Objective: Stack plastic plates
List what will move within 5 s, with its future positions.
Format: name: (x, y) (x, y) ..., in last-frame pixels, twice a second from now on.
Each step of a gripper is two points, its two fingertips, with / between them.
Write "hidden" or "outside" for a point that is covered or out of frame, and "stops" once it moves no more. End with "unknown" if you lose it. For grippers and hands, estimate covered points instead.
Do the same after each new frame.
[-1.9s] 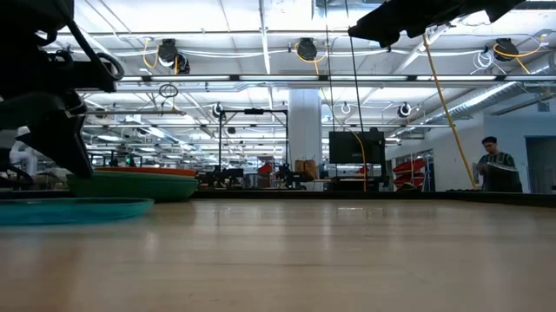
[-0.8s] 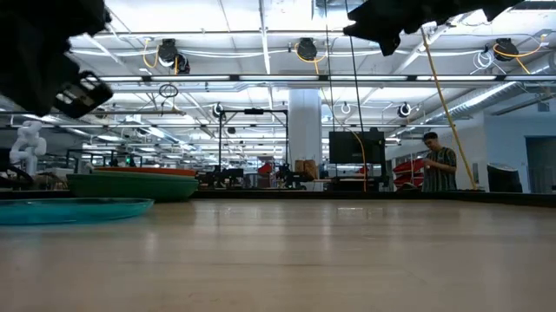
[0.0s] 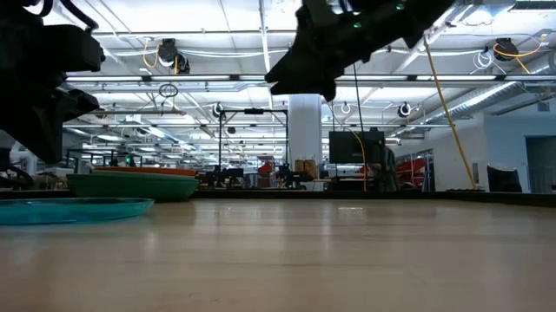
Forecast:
translucent teal plastic plate: (64, 211) (64, 211) (64, 211) (64, 211) (68, 211) (71, 211) (72, 210) (77, 205) (101, 185) (130, 151) (142, 128)
robot's left gripper: (57, 161)/(54, 161) (71, 156)/(58, 155) (83, 172)/(76, 171) (77, 189)/(75, 190) (69, 203)/(68, 206) (73, 205)/(72, 206) (75, 204)/(74, 206) (82, 201)/(82, 201) (112, 156)/(112, 156) (129, 125)/(129, 125) (139, 93)/(139, 93)
robot's right gripper: (266, 77)/(271, 89) (224, 114)/(229, 121) (227, 146)/(231, 149) (229, 148)/(232, 150) (233, 152)/(235, 154) (233, 152)/(235, 154) (233, 152)/(235, 155) (234, 153)/(236, 156) (236, 155)/(238, 158) (244, 163)/(245, 165) (243, 162)/(245, 164)

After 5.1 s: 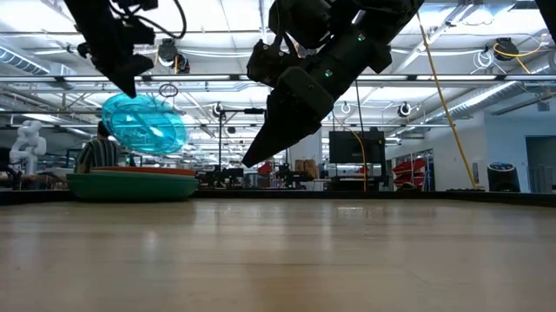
translucent teal plastic plate: (144, 124) (139, 134) hidden hidden hidden hidden hidden hidden hidden hidden hidden
robot's left gripper: (134, 96)/(134, 96) (131, 107)/(131, 107) (129, 109)/(131, 109) (132, 109)/(133, 110) (152, 116)/(153, 116) (162, 96)/(162, 95) (153, 72)/(152, 70) (144, 86)/(143, 84) (140, 101)/(138, 99) (131, 101)/(129, 99) (120, 103)/(117, 101)
robot's right gripper: (243, 162)/(245, 164) (243, 162)/(244, 164) (243, 162)/(245, 165) (243, 162)/(245, 164) (253, 168)/(253, 168) (314, 122)/(312, 123) (376, 89)/(373, 93) (394, 94)/(393, 97) (399, 91)/(400, 94) (412, 97)/(413, 98) (426, 113)/(428, 113)

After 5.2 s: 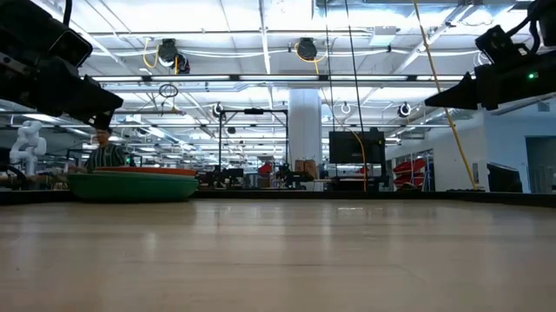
robot's left gripper: (120, 103)/(117, 101) (120, 103)/(117, 101) (121, 103)/(117, 101) (128, 115)/(125, 114) stops
robot's right gripper: (427, 109)/(429, 109) (427, 113)/(429, 113) (427, 113)/(429, 113) (427, 112)/(429, 113) (424, 96)/(426, 99) stops

